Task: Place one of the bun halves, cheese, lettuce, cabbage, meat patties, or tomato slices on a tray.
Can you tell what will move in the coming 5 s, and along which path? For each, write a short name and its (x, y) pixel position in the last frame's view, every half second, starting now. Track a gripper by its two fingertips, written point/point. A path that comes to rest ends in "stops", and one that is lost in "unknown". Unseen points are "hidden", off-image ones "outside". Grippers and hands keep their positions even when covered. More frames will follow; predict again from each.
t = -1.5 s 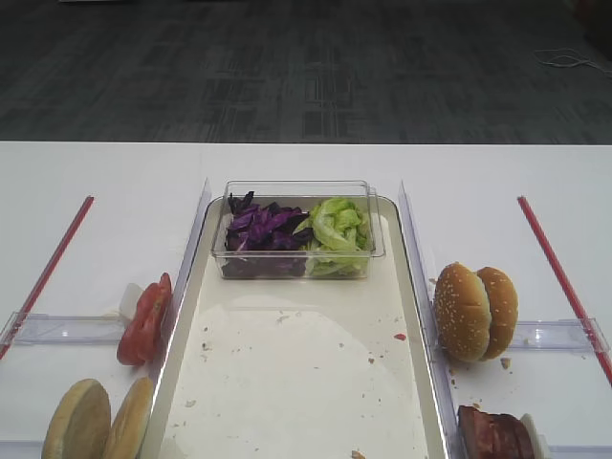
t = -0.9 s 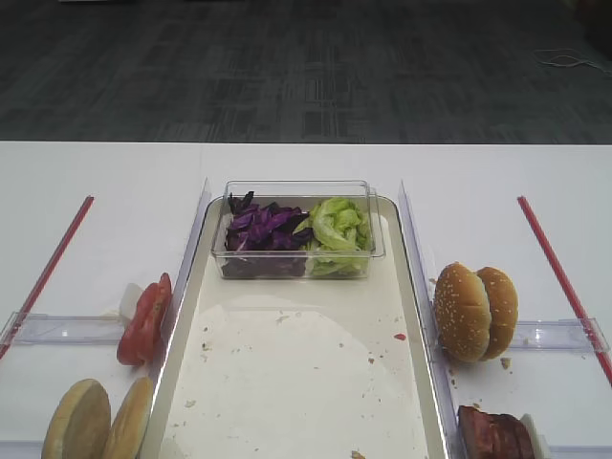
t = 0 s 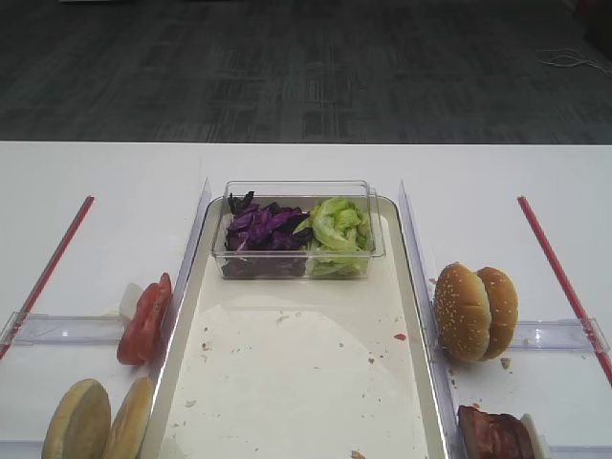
plain bun half: (128, 428) (128, 428) (128, 428) (128, 428) (128, 428) (128, 428) (128, 428) (122, 430) (106, 433) stops
robot's left gripper: outside outside outside outside/(31, 404) (56, 415)/(134, 426) (75, 433)/(142, 440) (94, 439)/(156, 446) (96, 441)/(154, 451) (88, 438)/(125, 445) (93, 440)/(105, 443) (92, 442)/(102, 444)

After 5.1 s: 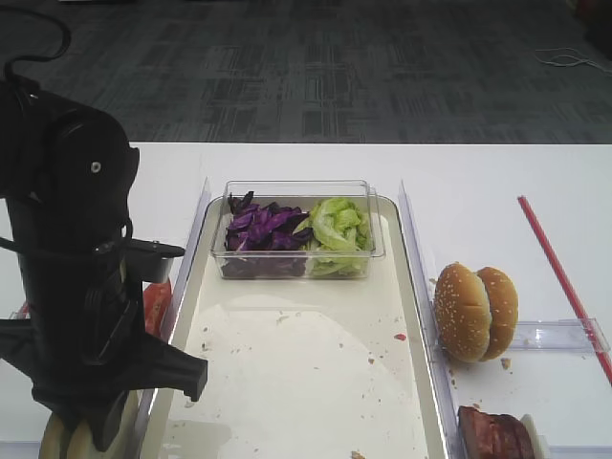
plain bun half: (102, 432) (121, 415) (140, 397) (159, 372) (206, 350) (271, 341) (287, 344) (296, 346) (296, 345) (296, 346) (310, 354)
robot's left gripper: (92, 442)/(101, 444) (96, 433)/(105, 435) (137, 390)/(146, 391) (149, 377)/(158, 378) (200, 353)/(208, 353) (267, 347)/(274, 346) (280, 350)/(287, 349) (290, 354)/(297, 353) (290, 355)/(296, 353) (284, 352)/(293, 350) (277, 354)/(296, 349)

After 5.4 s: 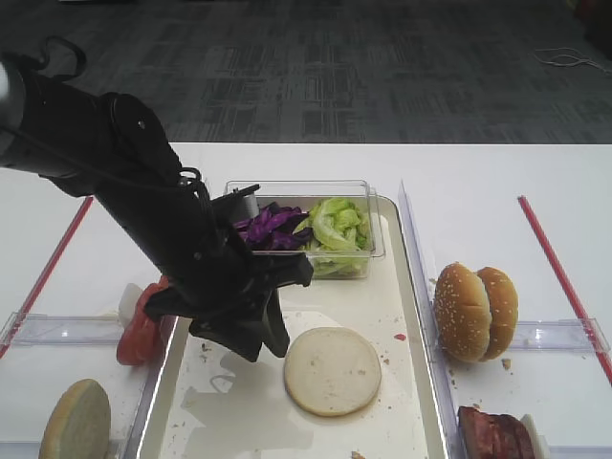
robot's left gripper: (261, 360)/(285, 356) (239, 330)/(271, 328) (206, 271)/(241, 273) (196, 264)/(235, 267) (161, 239)/(200, 241) (97, 213)/(136, 212) (63, 207)/(103, 206) (22, 220)/(64, 221) outside outside outside

